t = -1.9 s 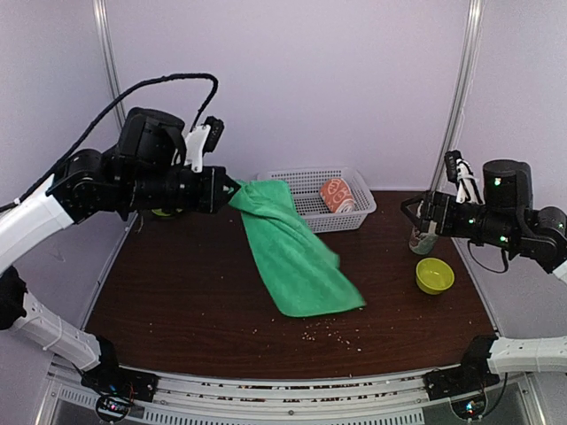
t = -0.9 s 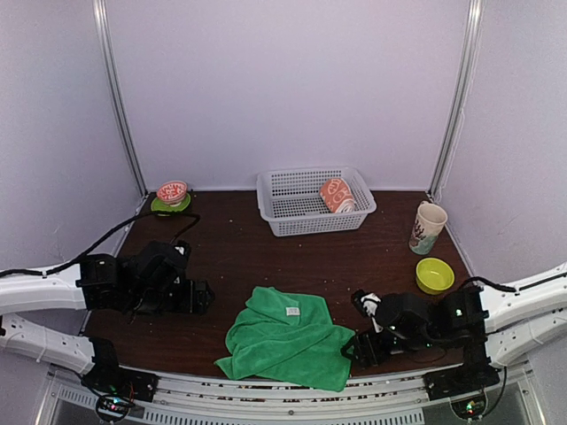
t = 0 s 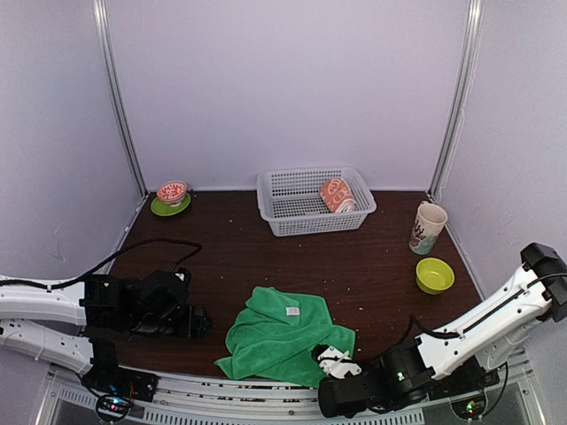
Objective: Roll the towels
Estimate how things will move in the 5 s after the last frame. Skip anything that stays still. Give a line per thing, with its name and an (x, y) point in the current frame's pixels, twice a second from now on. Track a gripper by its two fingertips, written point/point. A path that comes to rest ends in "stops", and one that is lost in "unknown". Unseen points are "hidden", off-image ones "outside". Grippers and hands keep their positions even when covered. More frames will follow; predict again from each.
green towel: (287, 341) (285, 338) (304, 332) (308, 319) (308, 319) (308, 319) (308, 319) (310, 317) (378, 256) (361, 251) (337, 250)
robot's left gripper: (184, 321)/(212, 322) (183, 319)/(210, 321) (181, 261)/(213, 265) (250, 252)/(280, 269) (235, 259)/(266, 271) (230, 276)/(261, 287) (223, 280)/(254, 291) (216, 280)/(247, 289) (197, 242)/(233, 244) (243, 257)/(272, 266) (269, 243)/(294, 256)
robot's right gripper: (328, 396)/(344, 382) (346, 381)/(346, 381) (374, 259)/(374, 259) (371, 267)/(371, 267) (374, 262)/(401, 261) (364, 322)/(380, 317) (348, 338)/(363, 333) (363, 326)/(364, 326) (403, 177)/(404, 177) (400, 208)/(400, 207) (439, 132)/(439, 132)

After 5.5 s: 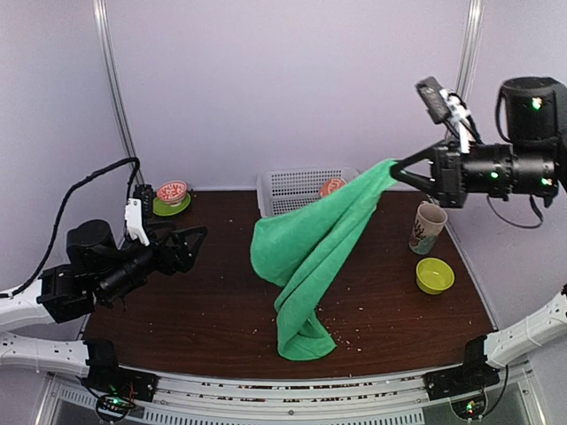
green towel: (312, 250) (386, 314) (386, 316) (376, 303) (321, 226) (311, 283) (310, 294) (310, 294) (310, 294) (310, 288) (299, 266)
robot's left gripper: (177, 225)/(207, 230) (250, 267)/(279, 282) (308, 273)/(333, 284) (318, 309)/(320, 309) (237, 185)/(247, 187) (189, 296)/(222, 303) (231, 275)/(247, 276) (243, 274)/(256, 275) (241, 277)/(254, 278) (243, 261)/(244, 261) (201, 242)/(202, 242)
robot's right gripper: (395, 169)/(395, 168) (455, 235)/(456, 235) (452, 244)/(452, 244) (451, 241)/(451, 241) (431, 195)/(431, 195) (411, 274)/(411, 274) (398, 270)/(398, 270) (397, 269)/(397, 269) (397, 268)/(397, 268) (398, 267)/(398, 267) (437, 230)/(437, 230)

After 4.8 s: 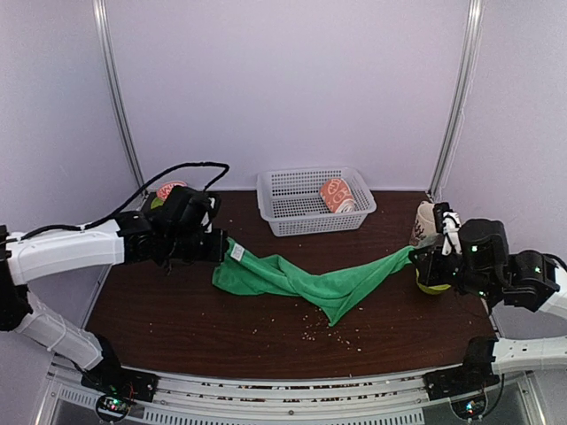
green towel: (310, 281) (285, 248) (325, 272) (340, 298) (317, 308) (311, 310) (309, 309) (306, 308) (348, 276) (321, 276) (310, 293)
robot's left gripper: (226, 246)/(227, 246) (165, 221)/(165, 221) (224, 274)/(224, 275) (235, 304)/(235, 304) (231, 302)/(231, 303) (231, 296)/(231, 296) (228, 292)/(229, 292) (227, 291)/(227, 291) (200, 251)/(200, 252) (197, 263)/(197, 263) (190, 279)/(191, 279)
robot's right gripper: (412, 254)/(412, 254) (463, 204)/(463, 205) (437, 204)/(437, 205) (412, 229)/(412, 229) (373, 245)/(393, 252) (367, 306)/(382, 310) (360, 307)/(370, 312) (355, 319)/(355, 319) (424, 179)/(424, 179) (429, 195)/(429, 195) (381, 231)/(382, 231)

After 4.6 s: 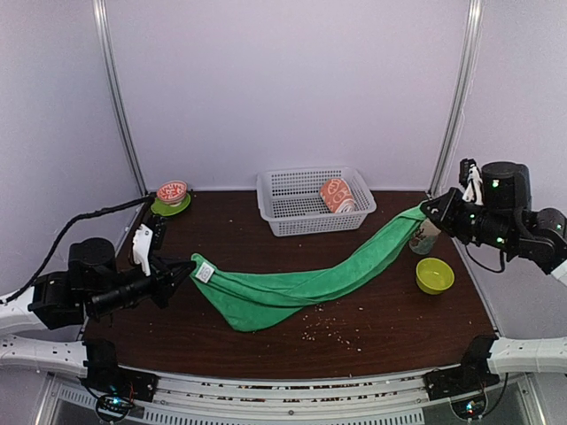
green towel: (306, 281) (311, 298) (289, 294) (288, 294) (288, 295) (290, 293) (300, 275) (292, 299) (305, 305) (289, 274) (275, 216)
robot's left gripper: (192, 263)/(193, 263) (188, 283)/(189, 283) (180, 268)/(181, 269) (191, 273)/(192, 273) (190, 271)/(191, 272) (184, 262)/(184, 262) (163, 220)/(164, 221) (177, 248)/(177, 249) (185, 257)/(185, 257) (180, 218)/(181, 218) (175, 141)/(176, 141)
robot's right gripper: (422, 207)/(422, 207) (371, 231)/(372, 231) (339, 210)/(357, 220) (363, 285)/(378, 285) (361, 299)/(374, 298) (376, 281)/(376, 281) (428, 211)/(429, 211) (445, 230)/(445, 230) (429, 237)/(429, 238) (414, 214)/(415, 214) (408, 155)/(409, 155)

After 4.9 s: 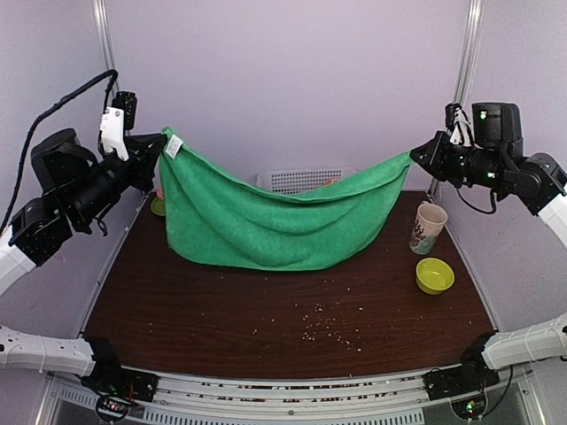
green towel: (271, 218) (291, 211) (299, 268) (299, 280) (299, 292) (298, 295) stops
robot's left gripper: (167, 138)/(167, 139) (197, 137)/(198, 137) (196, 273)/(197, 273) (196, 301)/(197, 301) (204, 330)/(205, 330) (188, 340)/(211, 339) (194, 351)/(219, 335) (183, 356)/(200, 342) (189, 353)/(209, 334) (196, 349)/(212, 331) (202, 340)/(203, 339)
robot's right gripper: (413, 153)/(413, 154) (391, 150)/(391, 150) (400, 267)/(400, 268) (404, 295)/(405, 296) (410, 302)/(410, 302) (413, 304)/(413, 304) (413, 304)/(413, 304) stops

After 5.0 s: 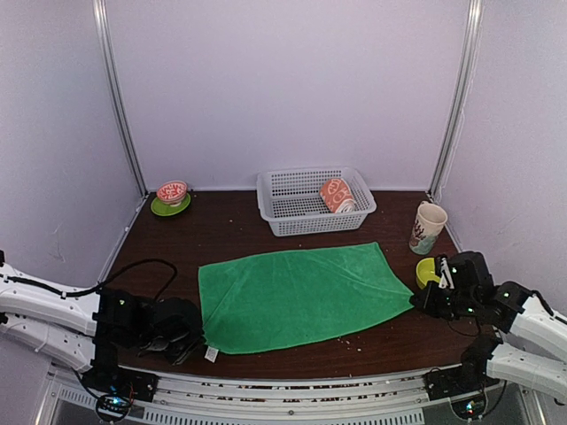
green towel: (298, 297) (297, 268) (287, 246) (290, 205) (295, 241) (297, 282) (293, 296) (291, 301) (289, 295) (288, 286) (289, 282)
robot's left gripper: (202, 340)/(203, 339) (169, 247)/(169, 246) (154, 179)/(154, 178) (177, 158)/(177, 157) (179, 249)/(179, 249) (182, 311)/(183, 311) (187, 344)/(188, 344) (180, 354)/(181, 354) (172, 332)/(173, 332) (168, 300)/(168, 299) (185, 273)/(186, 272)
robot's right gripper: (411, 299)/(412, 300) (422, 236)/(422, 236) (433, 192)/(433, 192) (409, 168)/(409, 168) (405, 237)/(406, 237) (406, 301)/(406, 301) (406, 306)/(406, 306) (407, 320)/(408, 320) (411, 303)/(412, 303) (398, 275)/(399, 275) (392, 261)/(392, 261)

